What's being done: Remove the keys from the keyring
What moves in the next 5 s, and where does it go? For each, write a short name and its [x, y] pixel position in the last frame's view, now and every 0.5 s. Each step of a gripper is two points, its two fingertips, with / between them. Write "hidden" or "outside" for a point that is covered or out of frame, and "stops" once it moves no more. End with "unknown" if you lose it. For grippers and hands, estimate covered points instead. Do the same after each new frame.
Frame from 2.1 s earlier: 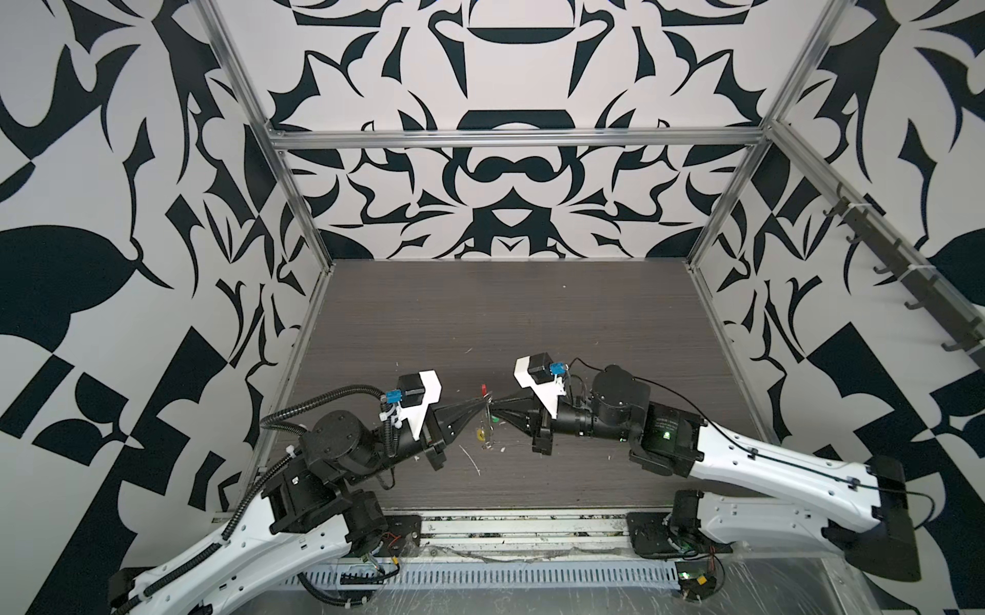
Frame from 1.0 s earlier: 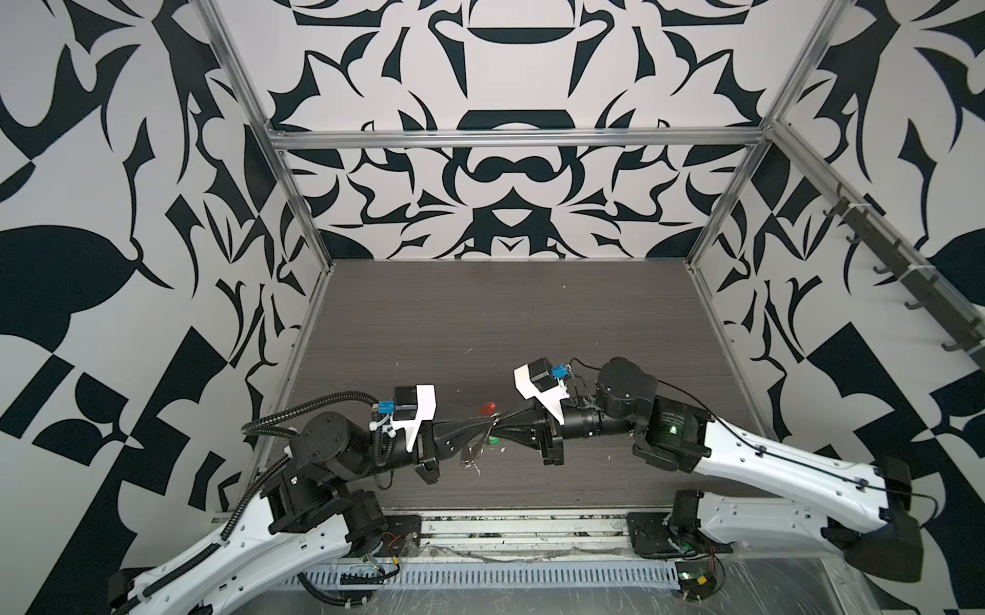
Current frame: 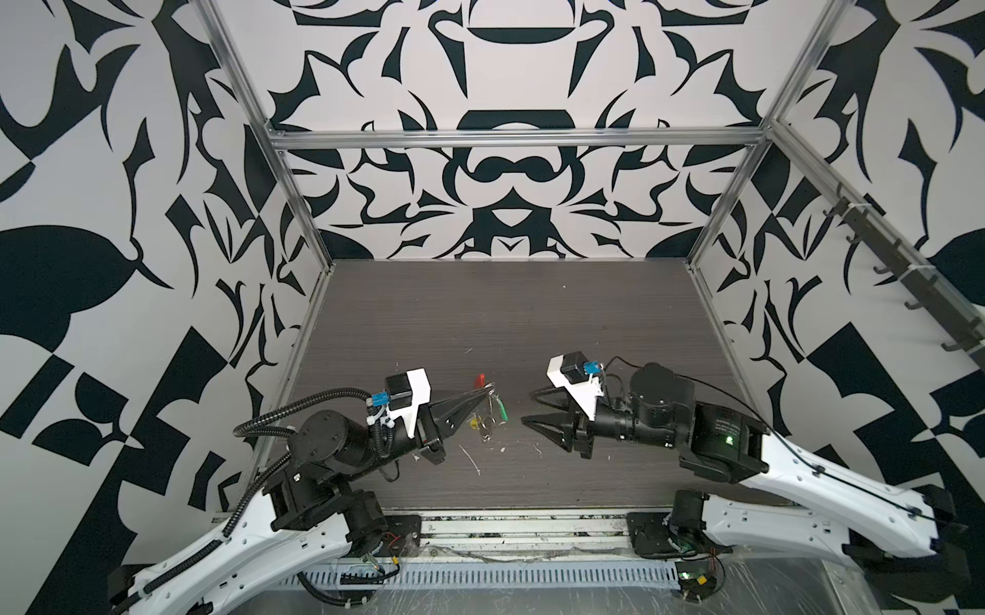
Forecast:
keyring with red, green and yellow keys: [488, 409] [493, 415] [498, 420] [501, 422] [508, 413] [525, 378] [520, 400] [523, 401] [525, 399] [521, 406] [525, 392]
robot's left gripper: [487, 392]/[487, 392] [498, 398]/[498, 399] [497, 401]/[497, 401] [498, 400]/[498, 400] [491, 380]/[500, 398] [497, 362]/[511, 379] [498, 347]/[503, 354] [516, 369]/[518, 374] [519, 377]/[521, 382] [512, 363]/[517, 372] [517, 367]/[519, 371]
robot's right gripper: [523, 419]/[530, 397] [515, 405]/[521, 378] [500, 408]/[502, 392] [501, 402]/[501, 397] [508, 392]/[508, 392] [525, 354]/[525, 354] [524, 374]/[524, 374] stops

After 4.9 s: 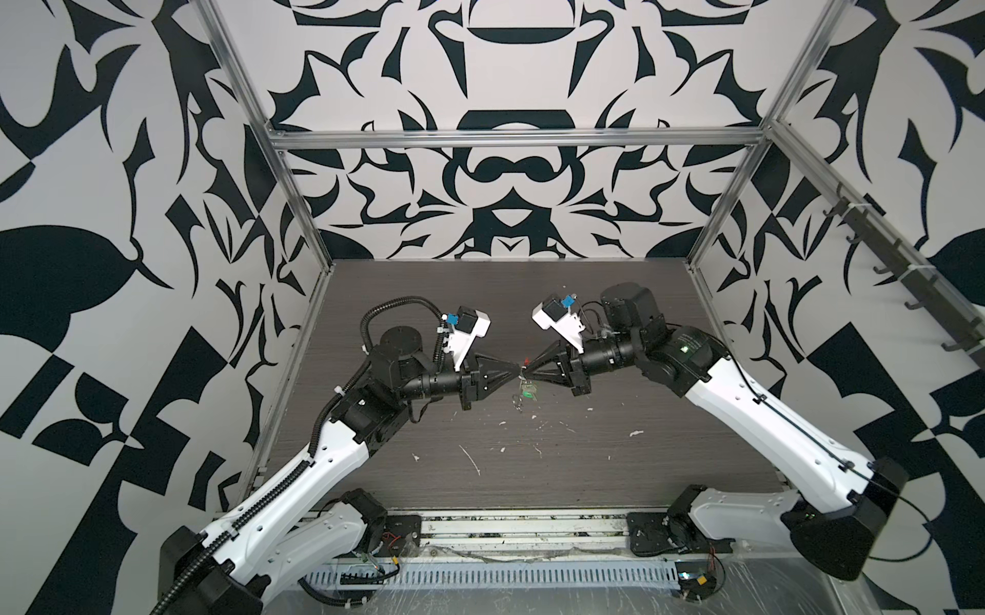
keyring with red, green and yellow keys: [526, 387] [525, 388] [522, 391] [516, 391] [512, 379] [511, 392] stops
robot's left gripper: [517, 367]/[519, 370] [519, 370]/[521, 373] [521, 368]/[521, 368] [512, 359]/[512, 359] [510, 357]/[510, 357] [507, 356]/[507, 356] [507, 355]/[507, 355] [503, 360]/[503, 360] [499, 361]/[499, 361] stops
robot's right gripper: [524, 374]/[524, 374] [523, 372]/[523, 372] [525, 373]/[527, 366] [534, 374]/[538, 359] [520, 379]/[522, 369] [512, 378]/[512, 377] [499, 377]/[499, 377] [517, 398]/[520, 381] [509, 370]/[515, 355] [505, 366]/[506, 358] [511, 361]/[511, 361]

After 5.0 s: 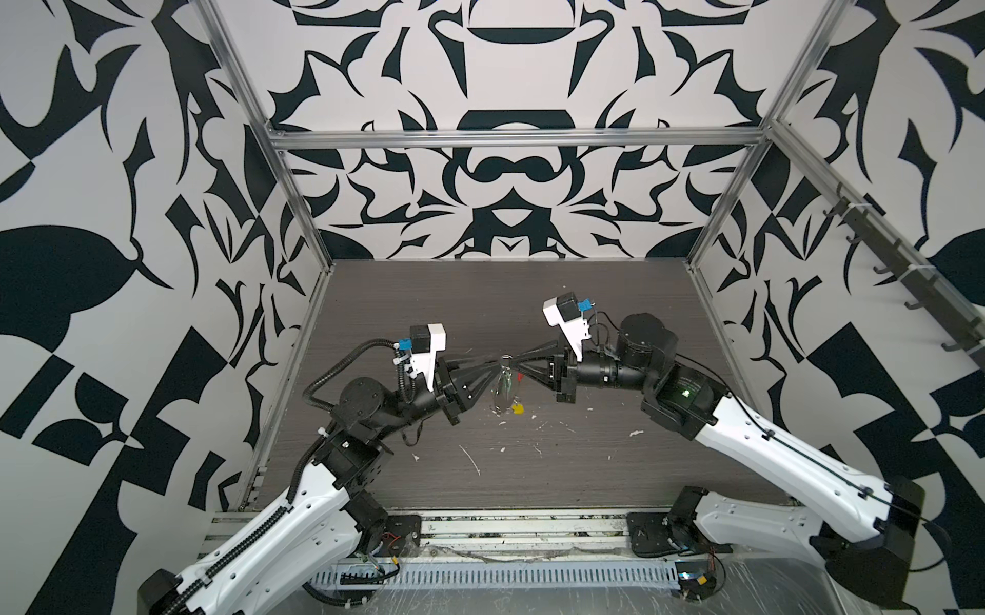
keyring with red, green and yellow keys: [506, 389] [528, 389] [526, 395] [524, 401] [519, 401] [508, 392] [504, 386] [502, 386] [502, 387] [501, 394] [493, 392]
robot's left gripper: [495, 357]/[499, 365] [503, 363]/[509, 376] [516, 375]/[519, 381] [521, 380]/[522, 383] [520, 375]/[521, 375] [503, 368]/[503, 368] [499, 360]/[500, 360] stops
robot's right gripper: [511, 361]/[511, 361] [528, 367]/[528, 367] [531, 381]/[531, 381] [527, 382]/[527, 382] [523, 375]/[524, 373] [527, 376]/[530, 359] [502, 394]/[504, 379] [521, 382]/[525, 364] [506, 389]/[510, 373] [505, 376]/[505, 375] [487, 382]/[488, 381]

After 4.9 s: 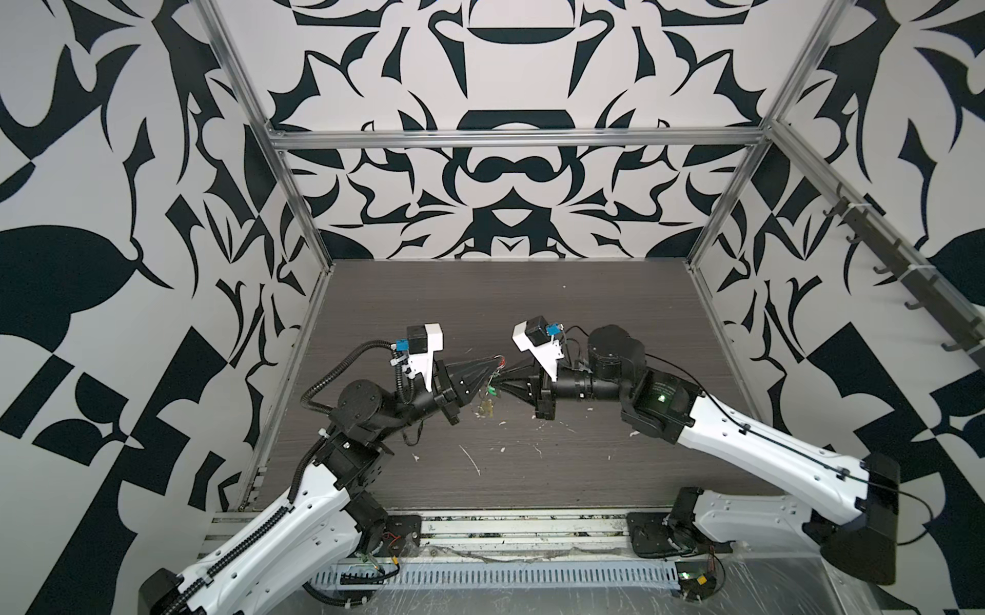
keyring with red, green and yellow keys: [491, 391] [502, 399] [495, 391] [503, 399] [489, 386] [488, 387] [507, 395] [524, 398] [521, 411] [515, 397] [510, 387]
robot's left gripper: [496, 360]/[496, 360] [495, 362]/[495, 363] [492, 364]/[492, 364] [491, 364]/[491, 365] [490, 365]/[490, 365] [489, 364]/[489, 365] [484, 366]/[489, 378] [510, 374]/[514, 382] [516, 378]/[518, 382] [516, 378]/[516, 378] [500, 366]/[500, 366]
robot's right gripper: [491, 383]/[491, 382] [493, 391]/[495, 382] [506, 382]/[511, 364] [499, 371]/[501, 358] [497, 366]/[498, 361] [494, 365]/[494, 365] [515, 365]/[515, 365] [522, 375]/[522, 375] [523, 376]/[523, 376] [520, 375]/[520, 371] [530, 377]/[533, 356]

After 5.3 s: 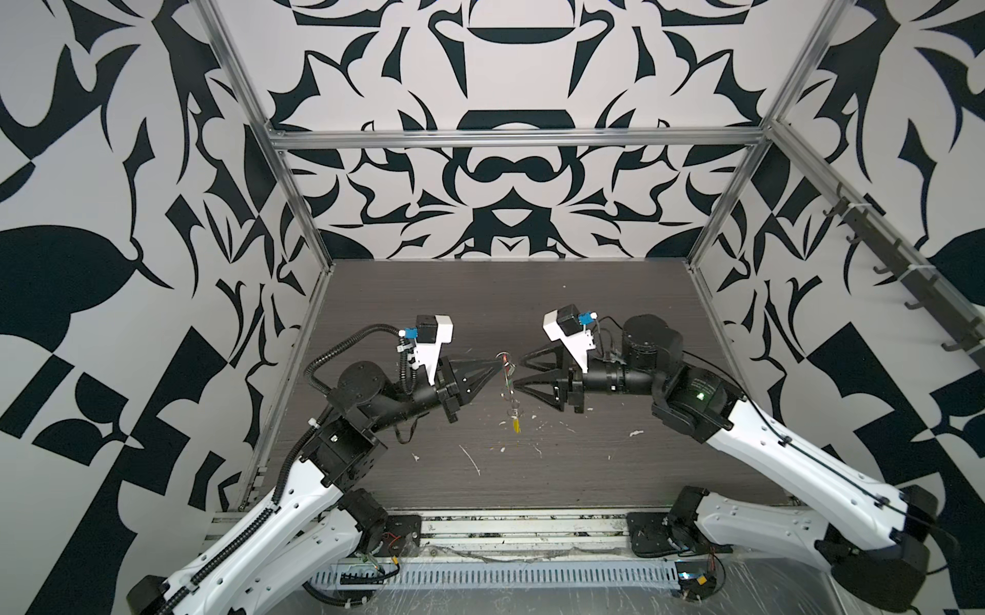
keyring with red, green and yellow keys: [511, 392] [503, 395] [494, 381] [490, 378] [490, 385] [495, 401] [491, 404] [492, 406] [506, 408] [509, 413] [509, 416]
robot's left gripper: [501, 362]/[501, 362] [502, 363]/[502, 363] [496, 361]/[496, 361] [494, 357]/[494, 357] [492, 365]/[492, 365] [494, 377]/[494, 377] [491, 379]/[491, 379] [490, 377]/[490, 377] [481, 373]/[487, 388] [502, 380]/[507, 389] [502, 383]/[507, 390]
robot's right gripper: [515, 384]/[519, 362] [508, 376]/[510, 368] [499, 379]/[500, 379] [490, 378]/[490, 377] [512, 408]/[517, 388] [504, 384]/[509, 364] [498, 381]/[500, 367] [494, 379]/[494, 379] [506, 381]/[506, 381] [512, 393]/[512, 393] [512, 392]/[512, 392]

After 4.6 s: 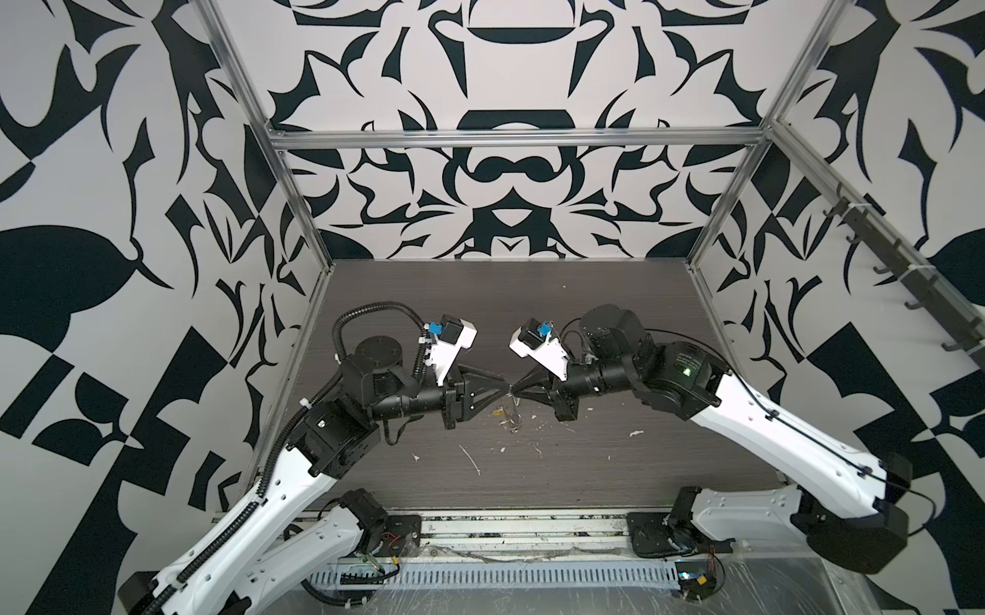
keyring with red, green and yellow keys: [509, 414] [509, 417] [508, 415] [505, 413] [499, 412] [500, 407] [490, 405] [483, 398] [493, 409] [483, 411] [485, 414]
robot's left gripper: [503, 380]/[508, 388] [503, 383]/[507, 388] [507, 385]/[507, 385] [507, 380]/[507, 381] [502, 381]/[502, 381] [500, 375]/[500, 375] [491, 373]/[491, 373] [488, 361]/[488, 362] [486, 370]/[486, 370] stops
robot's right gripper: [513, 393]/[513, 393] [511, 392]/[511, 392] [510, 391]/[510, 391] [507, 387]/[507, 387] [508, 386]/[510, 378] [506, 387]/[508, 380] [499, 388]/[499, 387] [488, 381]/[488, 381] [503, 409]/[507, 391] [497, 387]/[503, 365] [484, 388]/[485, 381]

